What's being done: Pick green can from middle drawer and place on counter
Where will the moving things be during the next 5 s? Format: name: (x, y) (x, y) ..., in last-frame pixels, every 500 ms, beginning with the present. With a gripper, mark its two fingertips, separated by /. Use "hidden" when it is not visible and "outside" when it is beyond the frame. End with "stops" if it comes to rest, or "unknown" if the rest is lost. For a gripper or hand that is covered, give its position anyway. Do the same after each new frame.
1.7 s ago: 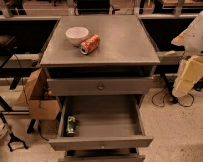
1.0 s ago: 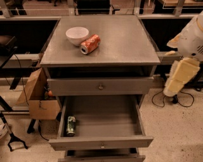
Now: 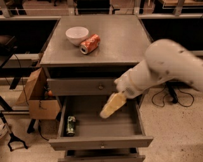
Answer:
robot gripper: (102, 116)/(115, 82) (94, 119)/(108, 86) (85, 123)/(100, 91) (76, 126)/(93, 99) (70, 126)/(89, 104) (67, 122)/(86, 104) (66, 121)/(85, 102) (66, 122)/(83, 101) (66, 124)/(77, 101) (66, 126)/(73, 100) (66, 128)/(72, 102)

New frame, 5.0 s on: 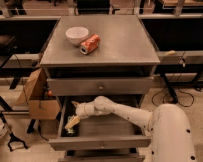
green can: (71, 126) (71, 126) (71, 126) (71, 126) (70, 125) (71, 123) (76, 120) (83, 115) (95, 106) (105, 91) (110, 67)
robot gripper: (66, 128)/(72, 102) (67, 132)/(73, 106) (68, 135)/(74, 109) (67, 137)/(74, 110) (65, 136)/(72, 112) (66, 133)/(72, 112) (70, 130)/(77, 109) (77, 125)/(84, 105) (89, 118)/(96, 94) (99, 104)/(106, 78) (103, 82)/(111, 52)

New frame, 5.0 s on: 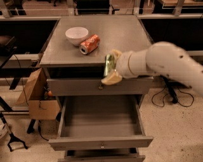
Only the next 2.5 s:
green can: (110, 67) (107, 45) (106, 36) (110, 36) (115, 40) (113, 41)
robot gripper: (103, 82)/(111, 52) (98, 60)/(109, 29) (97, 48)/(108, 23) (99, 44)/(110, 26) (105, 47)/(116, 30) (104, 49)/(116, 31)

